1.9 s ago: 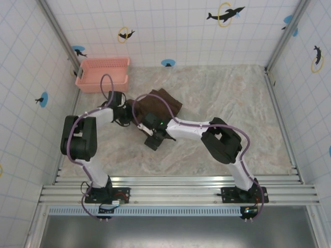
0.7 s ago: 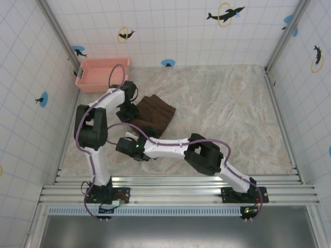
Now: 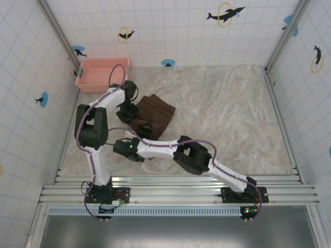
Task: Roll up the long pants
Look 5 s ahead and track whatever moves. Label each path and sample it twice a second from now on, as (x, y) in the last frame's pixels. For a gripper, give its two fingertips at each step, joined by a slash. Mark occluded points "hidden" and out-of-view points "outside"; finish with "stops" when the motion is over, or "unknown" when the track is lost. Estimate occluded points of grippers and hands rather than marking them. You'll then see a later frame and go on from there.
robot's left gripper: (130, 124)/(132, 123) (130, 125)/(132, 123) (116, 123)/(131, 113) (117, 122)/(128, 112) (127, 126)/(134, 116) (130, 126)/(135, 116) (135, 119)/(138, 111) (138, 118)/(139, 116) stops
robot's right gripper: (150, 135)/(151, 123) (151, 132)/(152, 129) (153, 135)/(154, 131) (153, 134)/(155, 130) (152, 134)/(155, 130) (152, 134)/(154, 130) (151, 134)/(154, 131) (150, 136)/(154, 130) (156, 143)/(164, 127) (150, 140)/(157, 123) (153, 135)/(156, 121)

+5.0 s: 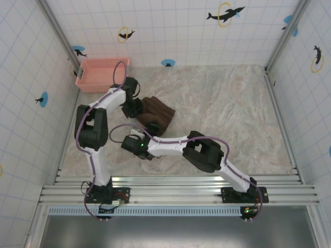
brown long pants: (155, 115) (155, 115) (154, 116) (150, 119) (148, 117) (147, 115) (147, 114) stops
robot's left gripper: (137, 118)/(140, 116) (137, 118)/(140, 116) (136, 120)/(139, 118) (125, 130)/(138, 122) (116, 129)/(129, 119) (130, 132)/(137, 122) (134, 124)/(140, 116) (139, 118)/(142, 112) (129, 125)/(135, 116) (132, 122)/(137, 113) (139, 115)/(141, 107)
robot's right gripper: (153, 136)/(156, 121) (157, 130)/(158, 119) (157, 127)/(158, 124) (157, 133)/(158, 129) (157, 131)/(158, 127) (156, 129)/(157, 125) (154, 127)/(157, 124) (156, 125)/(159, 121) (154, 127)/(156, 123) stops

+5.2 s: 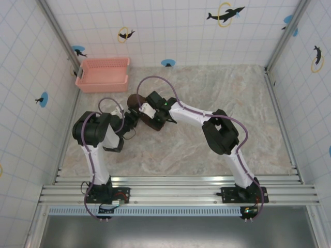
brown long pants: (148, 112) (151, 111) (154, 110) (150, 113) (141, 99) (124, 69) (111, 65) (108, 74) (110, 84) (119, 92) (117, 86)
pink plastic basket: (103, 75) (103, 75) (103, 75) (103, 75) (103, 75) (103, 75) (104, 75) (106, 75) (111, 77) (120, 81) (123, 80)
robot's left gripper: (139, 114)/(142, 106) (146, 111)/(147, 109) (150, 110)/(151, 108) (142, 111)/(145, 110) (141, 101)/(144, 99) (114, 59)/(114, 56) (103, 67)/(102, 64) (97, 77)/(96, 74) (108, 87)/(108, 85) (113, 94)/(114, 91) (107, 87)/(107, 84)
robot's right gripper: (153, 127)/(155, 123) (153, 126)/(155, 123) (153, 132)/(161, 121) (172, 129)/(184, 116) (186, 132)/(200, 120) (188, 133)/(202, 122) (189, 137)/(202, 125) (190, 140)/(202, 128) (190, 141)/(203, 128) (188, 142)/(201, 129) (187, 140)/(200, 127)

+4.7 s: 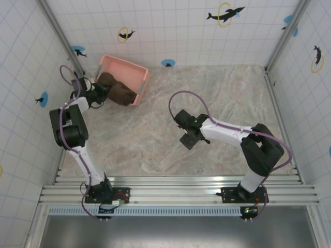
brown long pants: (117, 89) (117, 84) (121, 80) (127, 84) (155, 103) (157, 104) (166, 101) (159, 104) (145, 110) (140, 111) (140, 111)
pink plastic basket: (122, 79) (123, 81) (124, 81) (129, 83) (161, 99) (164, 101) (170, 102) (166, 104) (155, 109) (146, 111) (146, 111)
robot's left gripper: (111, 91)/(111, 88) (109, 84)/(109, 81) (114, 80)/(115, 77) (119, 86)/(122, 83) (148, 102)/(151, 100) (149, 102)/(152, 101) (162, 97)/(164, 94) (152, 99)/(155, 97) (139, 107)/(143, 105) (129, 108)/(145, 103) (102, 90)/(119, 81)
robot's right gripper: (188, 142)/(201, 129) (189, 133)/(202, 121) (194, 120)/(210, 109) (193, 122)/(208, 112) (194, 120)/(210, 110) (197, 126)/(213, 116) (198, 128)/(214, 118) (201, 129)/(218, 119) stops

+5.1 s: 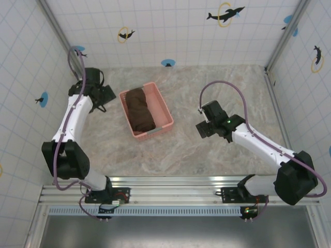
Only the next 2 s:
brown long pants: (140, 111) (151, 106) (161, 100) (169, 96) (169, 96)
pink plastic basket: (146, 111) (158, 104) (165, 99) (169, 95) (169, 95)
robot's left gripper: (94, 105)/(111, 95) (114, 128)/(131, 122) (111, 108)/(129, 103) (107, 120)/(125, 123) (109, 112)/(126, 116)
robot's right gripper: (201, 128)/(218, 118) (202, 128)/(219, 119) (208, 121)/(227, 114) (222, 118)/(241, 114) (218, 114)/(235, 109)

